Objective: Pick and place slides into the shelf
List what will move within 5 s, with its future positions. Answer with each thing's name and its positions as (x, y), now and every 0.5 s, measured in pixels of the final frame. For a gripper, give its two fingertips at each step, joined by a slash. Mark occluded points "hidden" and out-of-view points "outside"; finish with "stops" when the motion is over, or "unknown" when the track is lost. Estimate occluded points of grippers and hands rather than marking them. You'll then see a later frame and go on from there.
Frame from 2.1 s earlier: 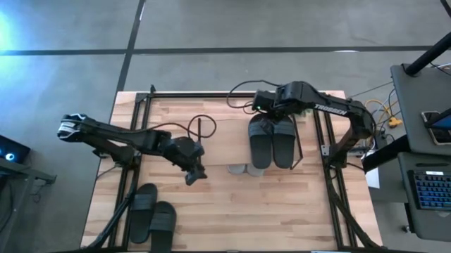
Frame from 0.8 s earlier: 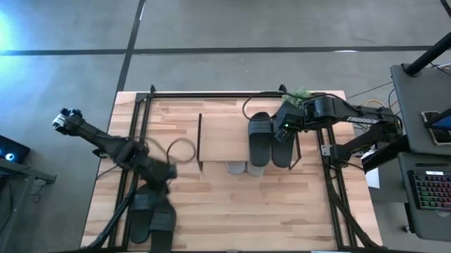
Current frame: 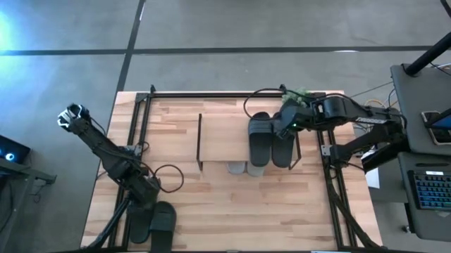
black slide sandal: (143, 213) (143, 213) (143, 214) (142, 221) stops
robot's left gripper: (145, 199)/(144, 207) (146, 198)/(145, 206) (147, 195)/(145, 203) (143, 205)/(142, 209) (143, 211)/(142, 213) (142, 213)/(142, 213) (146, 204)/(146, 206) (146, 201)/(145, 206) (156, 197)/(155, 203) (158, 199)/(156, 205) (143, 215)/(144, 222)

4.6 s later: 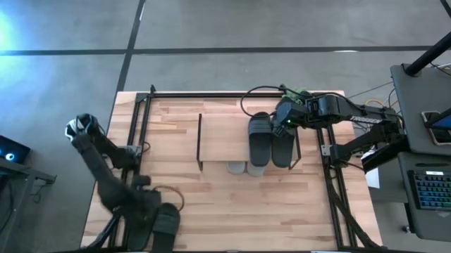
black slide sandal: (144, 220) (144, 220) (144, 220) (143, 216) (142, 215) (146, 210) (151, 203) (160, 186) (187, 139) (211, 130) (217, 135)
robot's left gripper: (152, 204)/(151, 211) (143, 213)/(144, 219) (143, 218)/(144, 224) (144, 212)/(145, 217) (147, 207)/(148, 212) (147, 203)/(148, 205) (145, 201)/(145, 201) (164, 175)/(164, 175) (183, 123)/(183, 123) (212, 114)/(212, 114) (216, 119)/(216, 119)
robot's right gripper: (280, 116)/(282, 114) (278, 116)/(280, 113) (278, 116)/(280, 113) (278, 116)/(280, 113) (278, 116)/(280, 113) (278, 116)/(280, 113) (278, 116)/(280, 113) (278, 115)/(280, 112) (280, 107)/(283, 105) (284, 101)/(286, 99) (291, 95)/(293, 93)

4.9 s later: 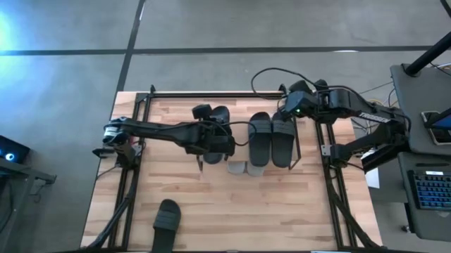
robot's left gripper: (217, 119)/(217, 119) (215, 120)/(215, 120) (216, 123)/(216, 123) (215, 123)/(215, 124) (214, 122)/(216, 127) (212, 125)/(214, 131) (184, 123)/(188, 128) (178, 132)/(183, 136) stops
robot's right gripper: (289, 96)/(292, 94) (293, 93)/(296, 91) (293, 93)/(296, 91) (293, 93)/(296, 91) (293, 93)/(296, 91) (288, 104)/(291, 102) (255, 136)/(256, 133) (249, 136)/(249, 134) (249, 134)/(251, 132) (245, 140)/(246, 137) (238, 137)/(239, 135)

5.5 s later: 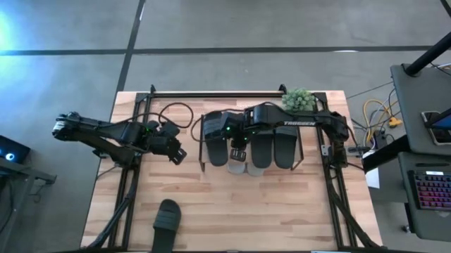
black slide sandal: (166, 228) (166, 228) (166, 228) (166, 228) (166, 228) (166, 228) (167, 222) (168, 216) (169, 209) (192, 156) (227, 130)
robot's left gripper: (178, 138)/(182, 143) (178, 140)/(182, 144) (178, 146)/(181, 151) (169, 186)/(170, 191) (162, 227)/(162, 231) (163, 226)/(165, 240) (163, 214)/(165, 227) (164, 212)/(165, 216) (168, 195)/(168, 195) (185, 145)/(185, 145) (217, 111)/(217, 111)
robot's right gripper: (233, 146)/(234, 144) (226, 151)/(226, 148) (232, 148)/(232, 146) (240, 126)/(241, 123) (240, 126)/(241, 123) (241, 126)/(242, 123) (241, 126)/(242, 123) (242, 127)/(243, 124) (245, 123)/(246, 120) (255, 107)/(257, 104) (273, 86)/(276, 84)

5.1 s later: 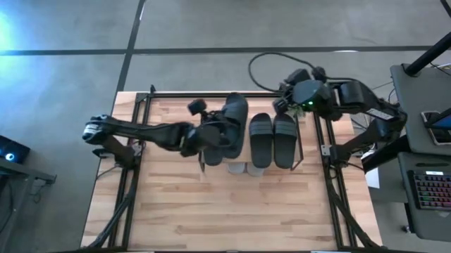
black slide sandal: (234, 126) (240, 129) (237, 136) stops
robot's left gripper: (223, 109)/(223, 109) (238, 114)/(238, 114) (232, 119)/(232, 119) (232, 123)/(232, 123) (232, 120)/(233, 125) (231, 118)/(233, 124) (232, 122)/(235, 128) (231, 126)/(234, 132) (209, 129)/(212, 136) (191, 142)/(194, 148) (186, 147)/(190, 152)
robot's right gripper: (279, 84)/(282, 82) (295, 85)/(298, 83) (294, 88)/(296, 86) (291, 95)/(294, 93) (290, 95)/(293, 93) (291, 95)/(293, 93) (291, 95)/(293, 93) (291, 95)/(293, 93) (268, 115)/(270, 113) (243, 146)/(244, 144) (237, 160)/(237, 158)

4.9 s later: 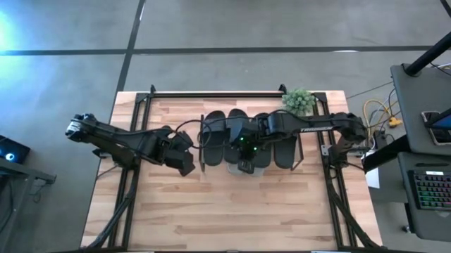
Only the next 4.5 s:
robot's left gripper: (187, 146)/(190, 151) (184, 149)/(187, 155) (183, 147)/(186, 153) (182, 142)/(185, 148) (190, 150)/(191, 156) (189, 158)/(187, 164) (165, 134)/(164, 141) (161, 136)/(160, 142) (166, 141)/(165, 148) (173, 141)/(173, 147)
robot's right gripper: (238, 161)/(239, 158) (236, 158)/(237, 156) (237, 155)/(238, 152) (238, 137)/(239, 134) (255, 131)/(255, 127) (269, 155)/(269, 152) (300, 136)/(300, 134) (306, 150)/(305, 147) (302, 152)/(301, 149) (295, 157)/(294, 154)

